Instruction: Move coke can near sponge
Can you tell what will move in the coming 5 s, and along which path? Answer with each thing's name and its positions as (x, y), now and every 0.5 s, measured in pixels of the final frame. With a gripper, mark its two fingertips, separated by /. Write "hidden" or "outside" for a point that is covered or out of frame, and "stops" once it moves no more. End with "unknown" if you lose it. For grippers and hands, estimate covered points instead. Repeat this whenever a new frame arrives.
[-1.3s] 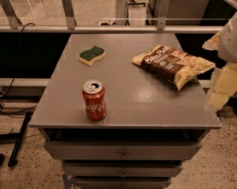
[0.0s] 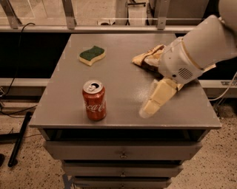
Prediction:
red Coca-Cola can: (94, 100) (94, 100) (94, 100) (94, 102) (93, 101) (114, 82) (121, 73) (123, 65) (121, 52) (117, 47) (114, 45)
robot gripper with yellow fingers: (144, 114)/(145, 60) (117, 119)/(121, 67) (94, 124)/(101, 71) (82, 118)/(91, 78) (80, 107)/(89, 83) (103, 86)/(113, 63) (111, 76)/(122, 54) (112, 68)/(123, 48) (112, 54)/(123, 36) (109, 48)/(119, 32) (107, 46)/(115, 31)

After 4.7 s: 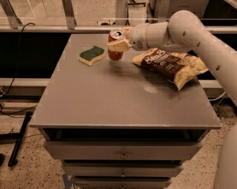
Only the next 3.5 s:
red Coca-Cola can: (116, 45) (114, 45) (111, 46) (107, 46) (106, 46) stops
green and yellow sponge: (92, 55) (92, 55) (91, 55) (89, 55) (89, 55) stops
robot gripper with yellow fingers: (108, 45)/(117, 31) (106, 46)/(115, 31) (103, 45)/(112, 31) (98, 45)/(107, 31) (94, 50)/(107, 30) (99, 53)/(115, 25) (116, 49)/(135, 19) (127, 46)/(148, 14)

